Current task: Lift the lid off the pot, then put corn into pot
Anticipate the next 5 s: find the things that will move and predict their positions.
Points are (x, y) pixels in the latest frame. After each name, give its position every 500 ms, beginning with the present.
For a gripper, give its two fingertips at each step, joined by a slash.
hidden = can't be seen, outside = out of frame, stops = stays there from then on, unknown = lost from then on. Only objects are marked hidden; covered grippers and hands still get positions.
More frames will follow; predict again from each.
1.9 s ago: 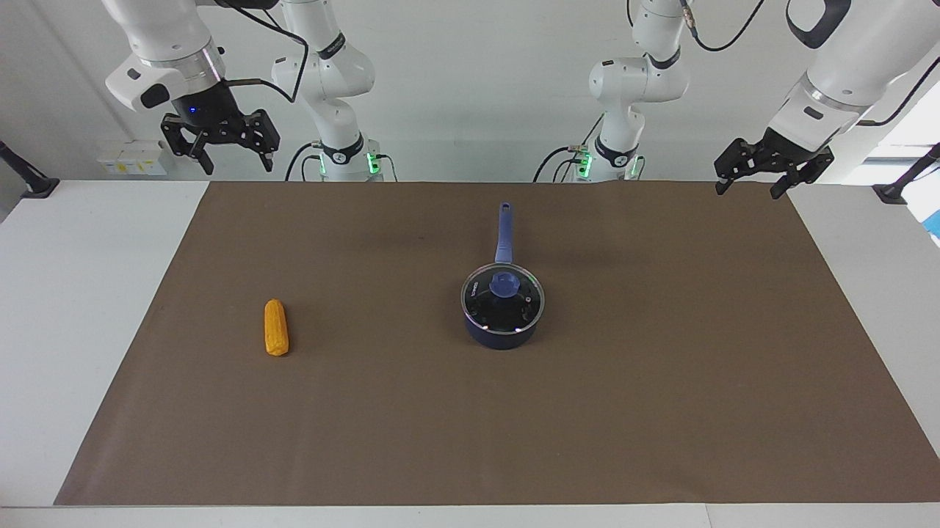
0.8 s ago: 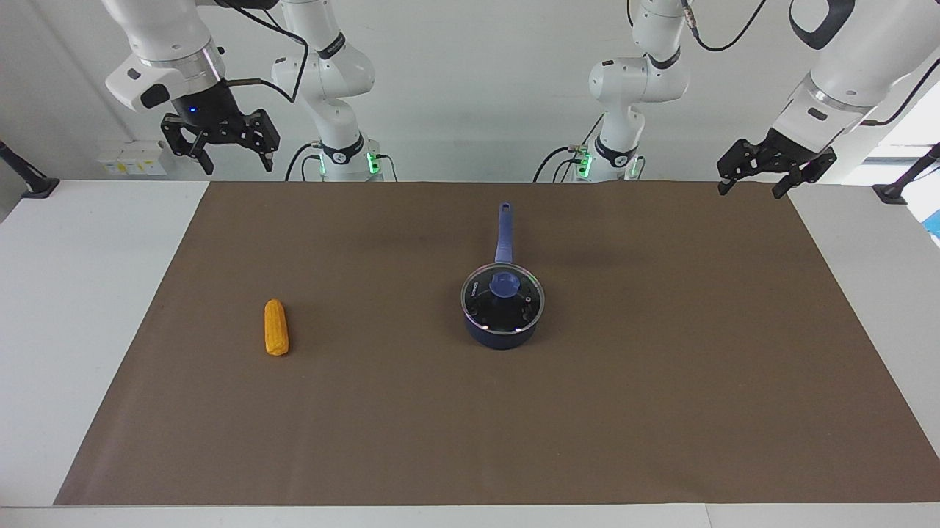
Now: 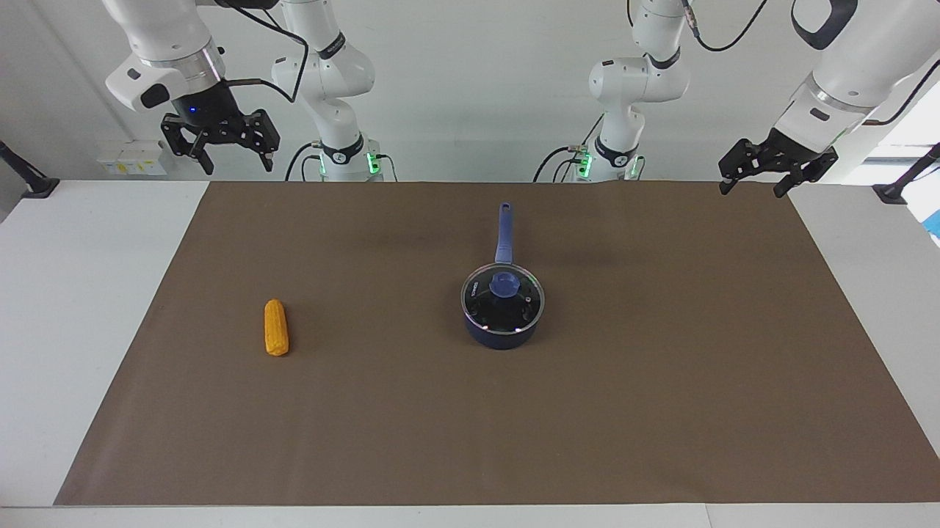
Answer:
robot's left gripper: (726, 191)/(777, 193) (727, 190)/(777, 192) (727, 189)/(778, 192) (725, 188)/(775, 191) (694, 201)/(745, 206) (649, 216)/(700, 224) (595, 238)/(644, 243) (542, 272)/(587, 272) (517, 281)/(561, 279) (490, 278)/(533, 275) (488, 287)/(532, 283)

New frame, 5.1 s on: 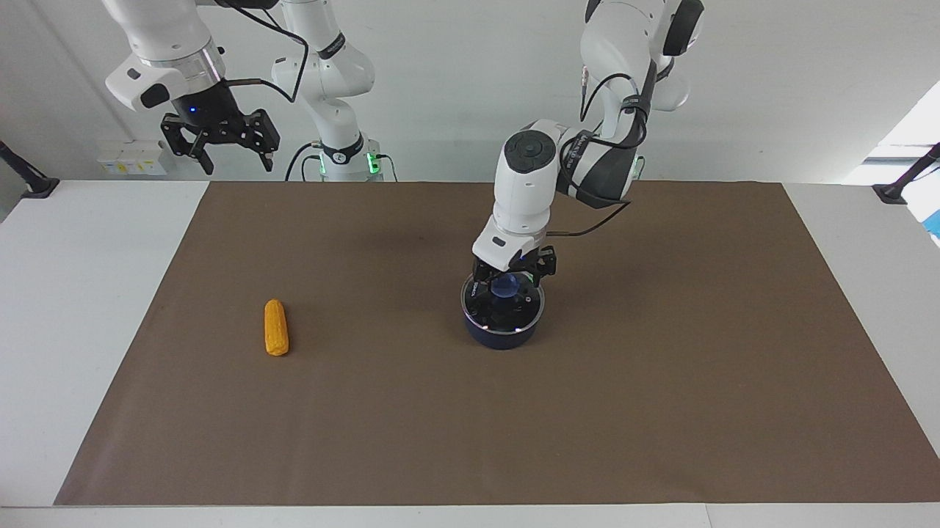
glass lid with blue knob: (502, 296) (502, 298) (502, 298) (502, 298) (502, 296) (509, 293) (526, 291) (587, 301) (638, 303) (656, 284) (670, 273)
robot's left gripper: (489, 289)/(532, 285) (487, 295)/(529, 291) (486, 295)/(529, 290) (493, 296)/(521, 293) (493, 296)/(521, 293) (500, 290)/(528, 286) (514, 287)/(542, 281) (580, 302)/(607, 292) (635, 310)/(661, 298) (655, 289)/(679, 280) (670, 274)/(694, 267)
robot's right gripper: (212, 170)/(267, 168) (212, 170)/(267, 168) (212, 170)/(267, 168) (212, 170)/(267, 168) (212, 170)/(267, 168) (212, 170)/(267, 168) (212, 170)/(267, 168) (212, 170)/(267, 168) (214, 170)/(269, 167) (217, 218)/(272, 214) (248, 312)/(297, 304)

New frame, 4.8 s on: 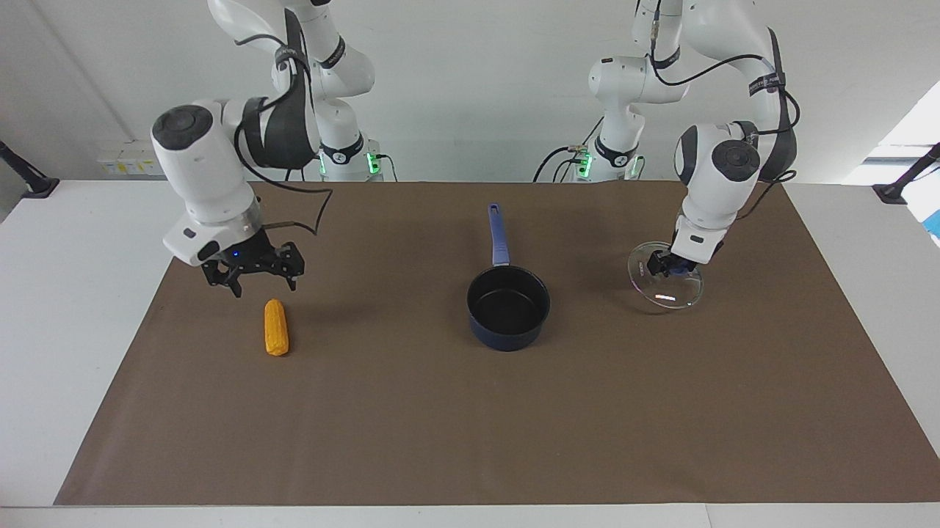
yellow corn cob: (276, 327) (276, 327) (276, 327) (280, 330) (281, 329) (305, 307) (370, 280) (453, 273) (502, 285) (515, 296) (510, 300)
robot's left gripper: (663, 278)/(686, 271) (677, 273)/(700, 266) (672, 274)/(708, 264) (692, 280)/(732, 270) (703, 257)/(748, 255) (710, 235)/(757, 235) (722, 212)/(771, 213) stops
robot's right gripper: (239, 289)/(290, 283) (244, 330)/(289, 317) (252, 334)/(294, 320) (267, 334)/(287, 327) (278, 335)/(294, 330) (291, 309)/(308, 306) (363, 276)/(382, 275) (454, 270)/(471, 270) (497, 284)/(514, 284) (509, 298)/(525, 298) (503, 301)/(519, 300)

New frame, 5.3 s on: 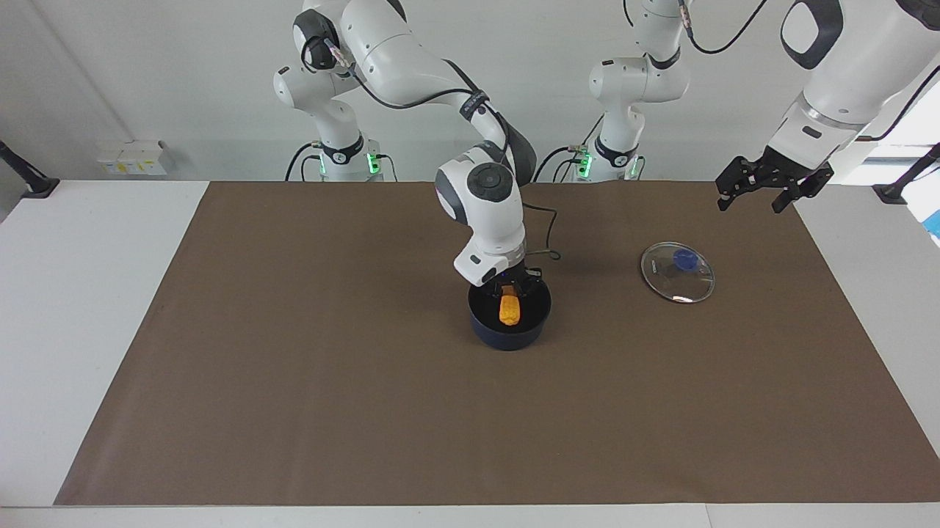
robot's right gripper: (502, 302)/(518, 302) (493, 302)/(524, 301) (475, 293)/(519, 291) (391, 284)/(440, 287) (302, 247)/(351, 254) (245, 218)/(295, 225) (213, 177)/(262, 186) (206, 171)/(255, 178) (207, 173)/(258, 177) (190, 171)/(244, 175) (187, 171)/(243, 173)

